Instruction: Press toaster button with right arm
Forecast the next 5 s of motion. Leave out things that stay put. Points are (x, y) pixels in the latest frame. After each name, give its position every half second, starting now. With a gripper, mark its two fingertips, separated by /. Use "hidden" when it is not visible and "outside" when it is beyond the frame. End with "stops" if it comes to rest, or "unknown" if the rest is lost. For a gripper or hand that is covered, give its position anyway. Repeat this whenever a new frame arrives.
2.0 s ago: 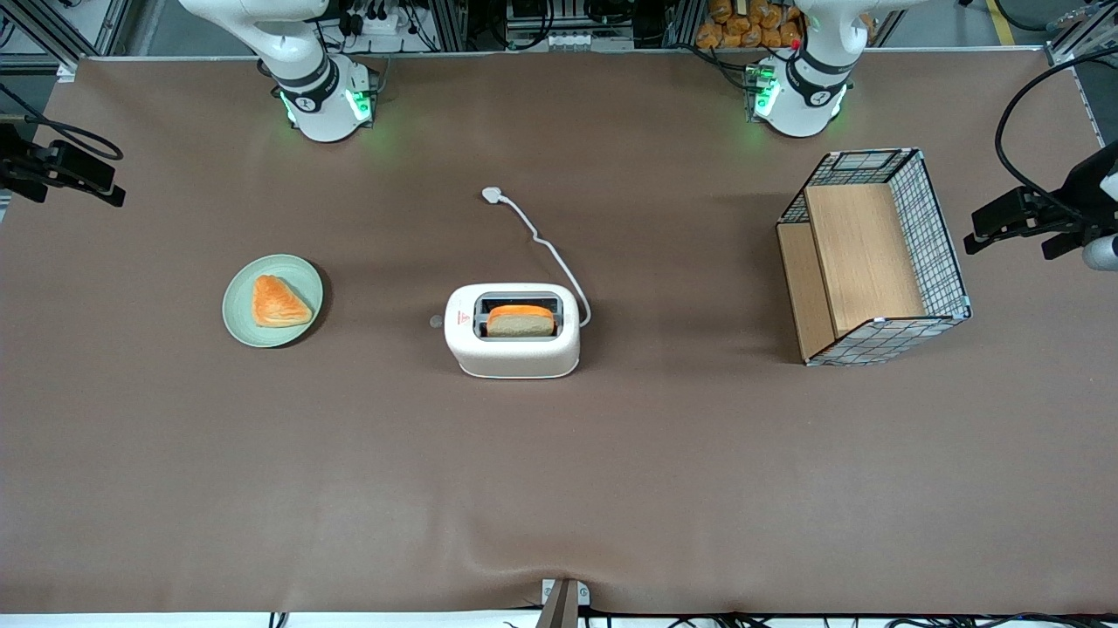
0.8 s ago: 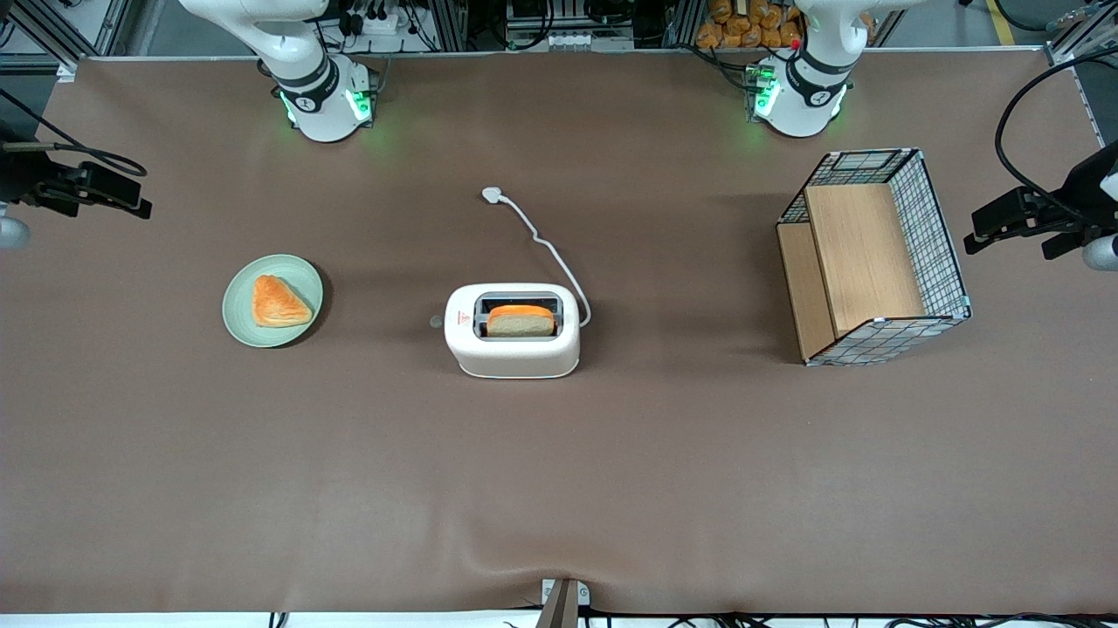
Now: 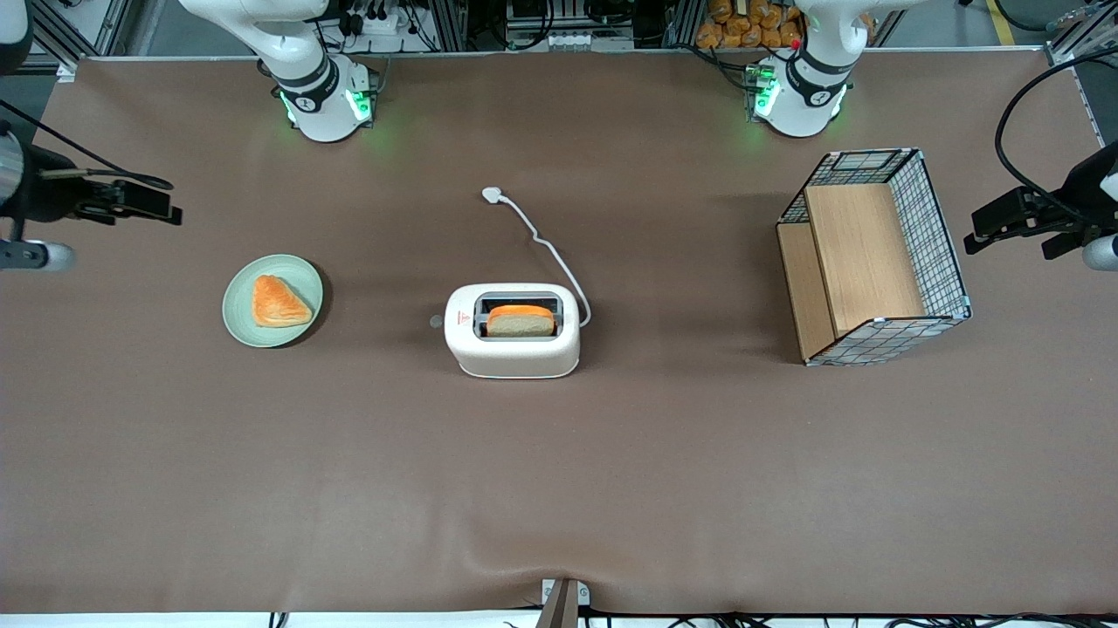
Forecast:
gripper: (121, 219)/(181, 218) (216, 241)/(260, 237) (325, 272)/(360, 269) (374, 284)/(391, 283) (395, 288)/(399, 288) (417, 293)/(422, 293) (424, 306)/(424, 306) (444, 319)/(444, 319) stops

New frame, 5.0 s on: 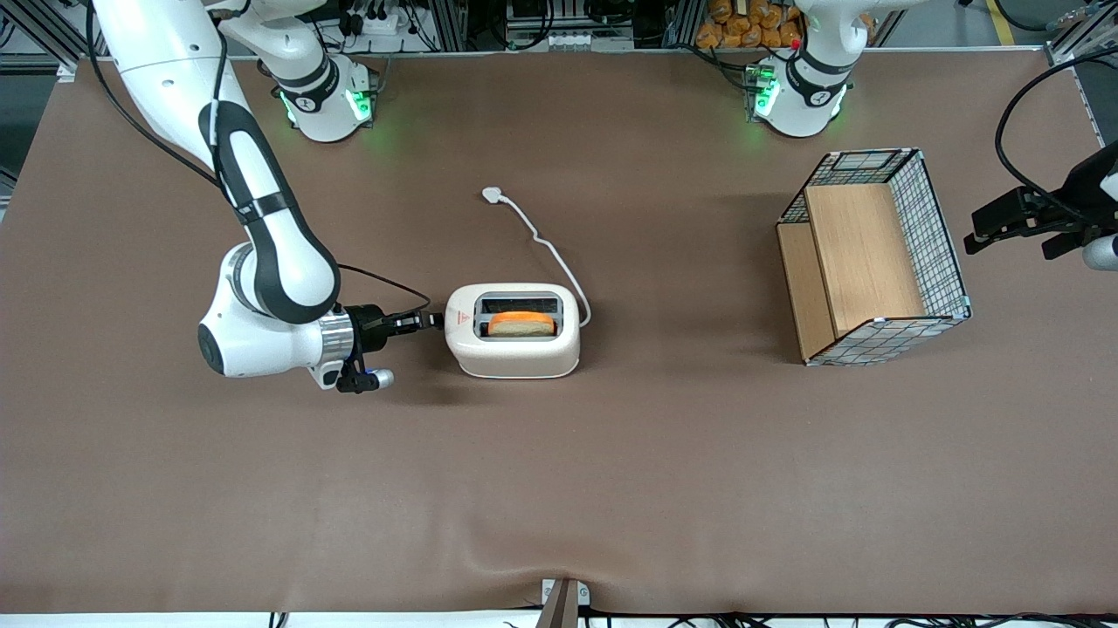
gripper: (442, 317)/(443, 317) (444, 320)/(444, 320) (446, 324)/(446, 324) (446, 325)/(446, 325) (446, 325)/(446, 325) (440, 330)/(440, 330) (383, 342)/(395, 339) (333, 354)/(369, 343) (268, 348)/(311, 335) (187, 315)/(236, 302) (111, 287)/(171, 274)

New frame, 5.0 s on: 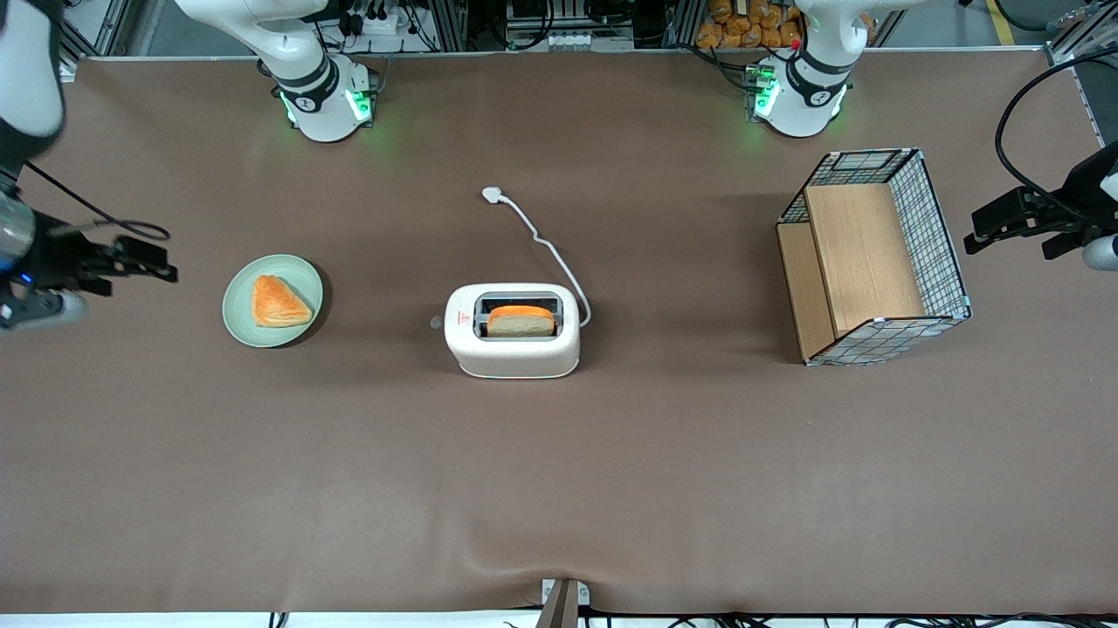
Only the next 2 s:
gripper: (113, 288)/(173, 275) (67, 243)/(132, 232) (55, 206)/(121, 205) (27, 183)/(98, 187) (25, 183)/(97, 187)

